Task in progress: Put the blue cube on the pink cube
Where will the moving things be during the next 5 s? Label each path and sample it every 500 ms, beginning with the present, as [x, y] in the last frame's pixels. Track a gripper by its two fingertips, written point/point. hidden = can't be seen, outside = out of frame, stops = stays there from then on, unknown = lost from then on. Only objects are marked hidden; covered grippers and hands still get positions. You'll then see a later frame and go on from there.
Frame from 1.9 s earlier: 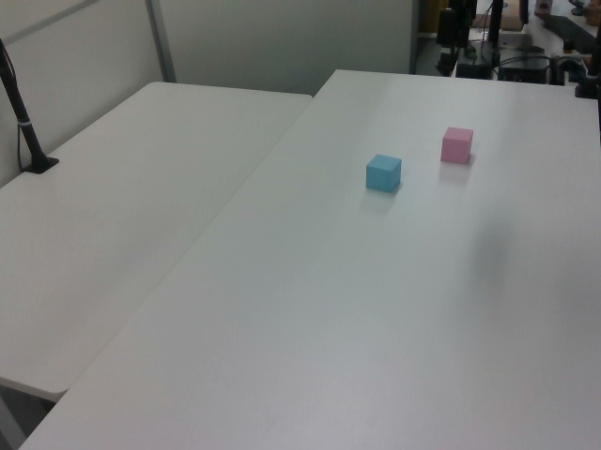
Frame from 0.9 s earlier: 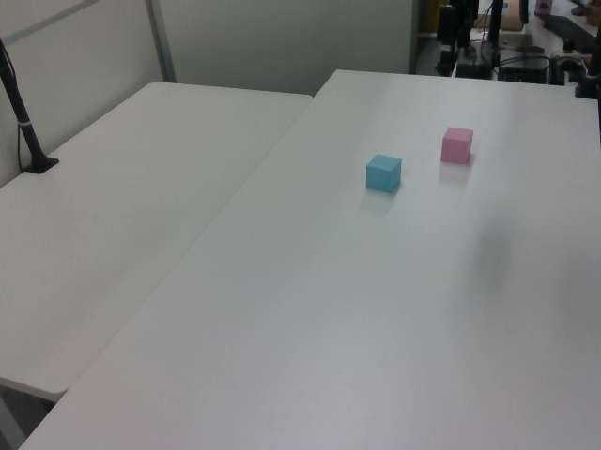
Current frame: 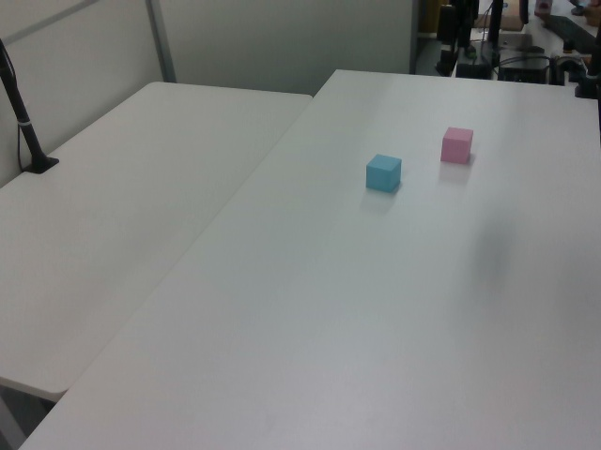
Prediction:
gripper: [463, 47]/[447, 62] [463, 49]/[447, 64] [443, 56]/[428, 72] [412, 98]/[394, 115] [401, 136]/[382, 153] [399, 148]/[381, 166] [396, 158]/[382, 173] [395, 159]/[383, 173] [398, 153]/[381, 172] [399, 149]/[381, 168] [399, 146]/[380, 165]

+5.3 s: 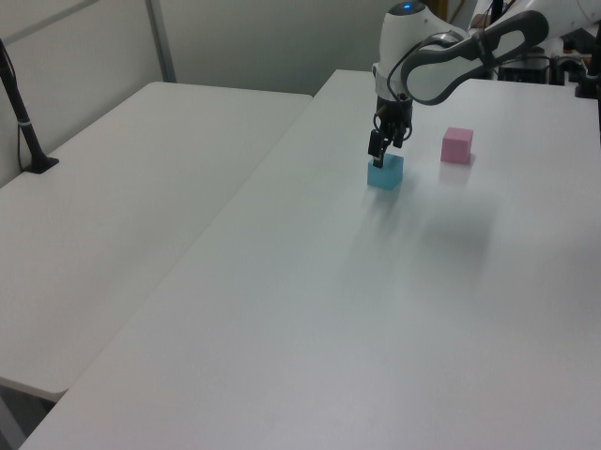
blue cube: [385, 172] [384, 172] [406, 140] [435, 112] [451, 112] [456, 119] [461, 121] stops
gripper: [397, 149]/[379, 167] [393, 161]/[381, 172] [404, 136]/[393, 146] [450, 95]/[441, 105] [458, 105]/[451, 116] [463, 105]/[457, 116] [467, 109]/[461, 120] [472, 99]/[462, 117] [497, 47]/[481, 59] [497, 34]/[477, 45] [480, 36]/[467, 48]

